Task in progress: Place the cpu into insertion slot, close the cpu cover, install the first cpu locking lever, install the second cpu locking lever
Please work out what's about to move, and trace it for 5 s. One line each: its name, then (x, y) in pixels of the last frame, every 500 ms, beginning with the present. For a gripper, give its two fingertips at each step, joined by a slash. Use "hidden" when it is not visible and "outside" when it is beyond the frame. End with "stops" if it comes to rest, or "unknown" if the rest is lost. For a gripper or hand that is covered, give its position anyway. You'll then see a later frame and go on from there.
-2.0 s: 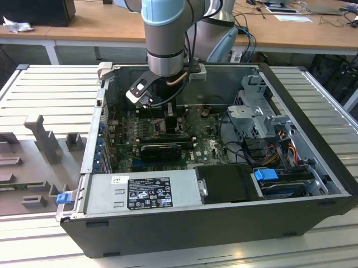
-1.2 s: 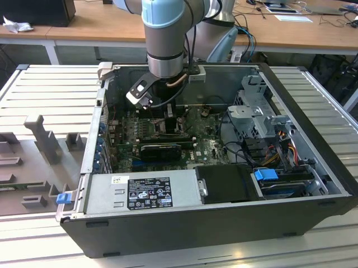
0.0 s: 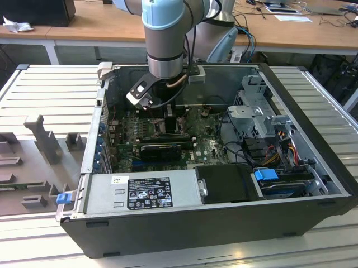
gripper: (170, 134)/(168, 120) (170, 133)/(168, 119) (170, 134)/(168, 120) (170, 132)/(168, 119) (170, 128)/(169, 122) (170, 124)/(170, 124) (170, 122)/(170, 122) stops

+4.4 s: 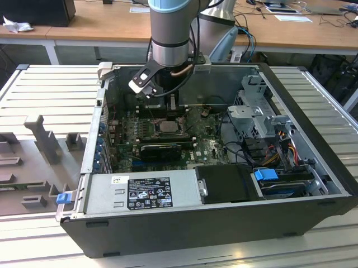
gripper: (171, 121)/(171, 120) (171, 120)/(171, 120) (171, 120)/(171, 120) (171, 120)/(171, 120) (171, 119)/(171, 119) (171, 118)/(171, 118) (171, 118)/(171, 118) (171, 116)/(171, 115) (171, 113)/(171, 113) (174, 113)/(174, 113) (176, 111)/(176, 111)

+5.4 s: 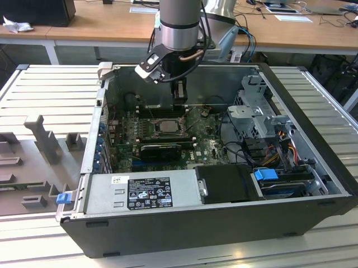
gripper: (177, 111)/(177, 111) (178, 111)/(178, 111) (179, 111)/(179, 111) (180, 111)/(180, 111) (181, 111)/(181, 111) (181, 111)/(181, 111) (183, 111)/(183, 111) (187, 111)/(187, 111) (188, 110)/(188, 109) (193, 109)/(193, 109) (196, 109)/(196, 109)

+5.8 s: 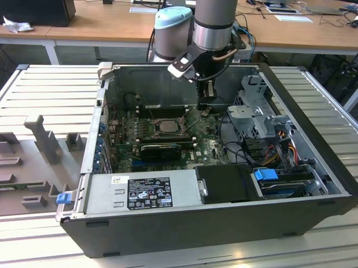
gripper: (202, 110)/(202, 110) (206, 110)/(206, 110) (208, 110)/(208, 110) (209, 112)/(209, 112) (207, 114)/(207, 114) (205, 114)/(205, 114) (204, 115)/(204, 114) (203, 115)/(202, 114) stops

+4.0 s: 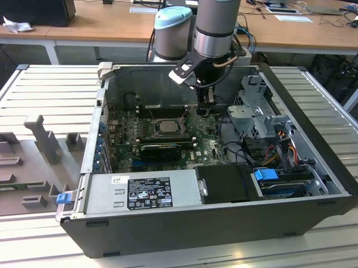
gripper: (201, 115)/(201, 114) (200, 115)/(200, 114) (200, 115)/(200, 114) (199, 115)/(199, 114) (198, 115)/(198, 114) (197, 115)/(197, 114) (196, 115)/(196, 114) stops

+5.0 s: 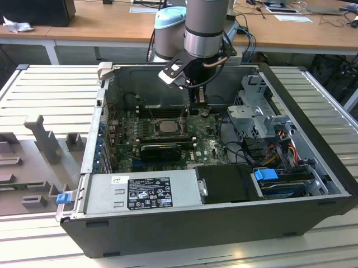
metal CPU socket cover: (184, 117) (180, 119) (177, 121) (173, 123) (170, 126) stops
gripper: (194, 115)/(194, 115) (191, 115)/(191, 115) (187, 115)/(187, 115) (183, 117)/(183, 117) (176, 119)/(176, 119) (170, 120)/(170, 120) (168, 120)/(168, 120) (168, 120)/(168, 119) (168, 118)/(168, 118) (168, 116)/(168, 115) (168, 114)/(168, 114)

